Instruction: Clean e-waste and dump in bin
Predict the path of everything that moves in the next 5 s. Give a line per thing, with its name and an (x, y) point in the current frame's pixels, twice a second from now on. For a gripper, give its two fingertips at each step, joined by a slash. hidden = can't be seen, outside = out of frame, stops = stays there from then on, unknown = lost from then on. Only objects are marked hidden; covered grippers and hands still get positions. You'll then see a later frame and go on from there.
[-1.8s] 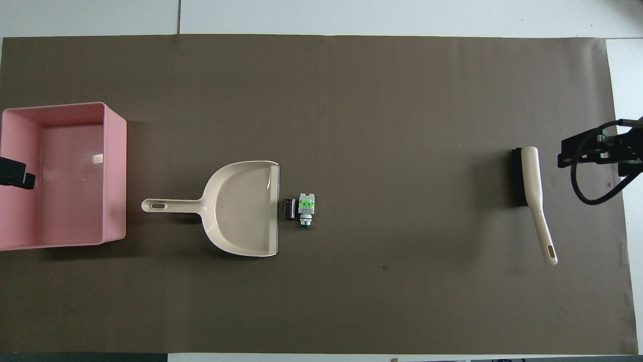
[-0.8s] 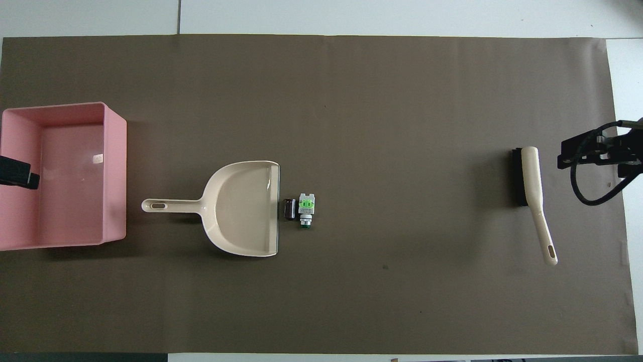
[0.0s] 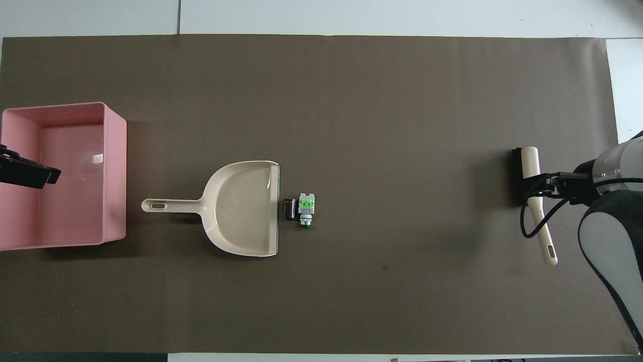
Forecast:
beige hand brush with black bristles: (535, 201) (535, 201) (535, 201) (535, 201) (534, 202) (511, 198) (457, 192) (391, 196) (358, 204) (336, 212) (327, 218)
robot's left gripper: (51, 175)/(1, 152) (79, 184)/(52, 139) (120, 207)/(112, 159) (142, 217)/(143, 170) (152, 218)/(152, 174) (147, 213)/(146, 169) (168, 215)/(167, 174) (185, 215)/(184, 178) (192, 213)/(192, 178) (188, 222)/(189, 188) (190, 212)/(190, 199)
robot's right gripper: (570, 199)/(525, 193) (567, 212)/(528, 208) (560, 217)/(522, 215) (553, 222)/(524, 221) (541, 225)/(530, 225) (530, 224)/(520, 224) (464, 218)/(453, 219) (394, 222)/(383, 222) (362, 231)/(352, 232) (351, 240)/(341, 242) (343, 248)/(333, 251)

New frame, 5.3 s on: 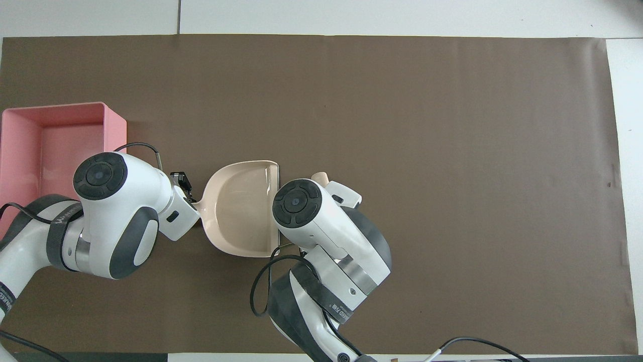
beige dustpan: (223, 208) (217, 210) (220, 215) (220, 216) (219, 218) (216, 219) (213, 206) (149, 175) (88, 167) (54, 172) (29, 176)
beige hand brush with black bristles: (323, 221) (322, 223) (302, 232) (272, 241) (255, 243) (279, 230) (398, 188) (478, 176) (507, 183) (517, 196) (519, 207)
black cylindrical capacitor: hidden hidden hidden (240, 214) (213, 217) (213, 219) (211, 207) (145, 181) (84, 177) (52, 183) (22, 188)
green push-button switch: hidden hidden hidden hidden (232, 227) (232, 230) (232, 219) (169, 191) (108, 184) (75, 189) (48, 193)
robot's left gripper: (190, 214)/(190, 202) (180, 211)/(181, 199) (184, 218)/(185, 206) (184, 220)/(185, 207) (182, 220)/(184, 208) (183, 223)/(185, 211) (182, 212)/(184, 199) (104, 186)/(104, 171) (32, 192)/(30, 178) (4, 199)/(2, 185) outside
robot's right gripper: (343, 248)/(333, 251) (342, 249)/(332, 252) (322, 259)/(312, 262) (275, 277)/(264, 279) (263, 273)/(253, 275) (278, 257)/(267, 256) (403, 217)/(390, 214) (490, 207)/(477, 204) (516, 215)/(503, 212) (530, 222)/(519, 221) (521, 233)/(510, 233)

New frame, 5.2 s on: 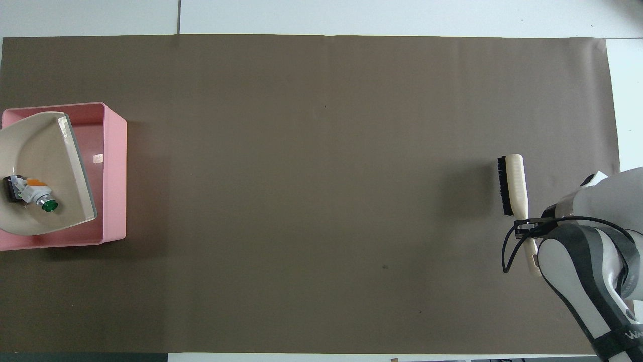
beige dustpan: (21, 177) (12, 180) (7, 184) (5, 185) (8, 184) (39, 184) (132, 192) (194, 201) (207, 199) (207, 196) (203, 192)
black cylindrical capacitor: (11, 189) (6, 185) (19, 187) (59, 199) (85, 206) hidden hidden hidden hidden hidden hidden
green push-button switch: (38, 194) (27, 194) (34, 199) (74, 208) (101, 213) (101, 213) hidden hidden hidden hidden hidden
robot's left gripper: outside outside outside outside outside outside (91, 194)/(95, 179) (157, 198)/(160, 185) (169, 194)/(171, 181) stops
robot's right gripper: (529, 234)/(518, 234) (531, 236)/(521, 236) (530, 234)/(520, 235) (544, 232)/(512, 233) (590, 191)/(545, 193) outside/(587, 170) (632, 171)/(575, 162) (633, 172)/(575, 163) (620, 172)/(562, 165) (627, 173)/(568, 165) (627, 173)/(568, 165)

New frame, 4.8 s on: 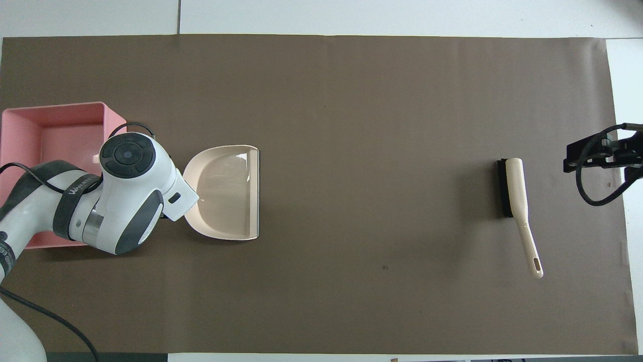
robot's left gripper: (168, 198)/(168, 185) (167, 199)/(166, 172) (126, 203)/(105, 168) (132, 190)/(92, 174) (98, 168)/(47, 159) (55, 159)/outside (50, 161)/outside (62, 162)/(8, 158) (57, 170)/(2, 166) (53, 173)/outside unknown

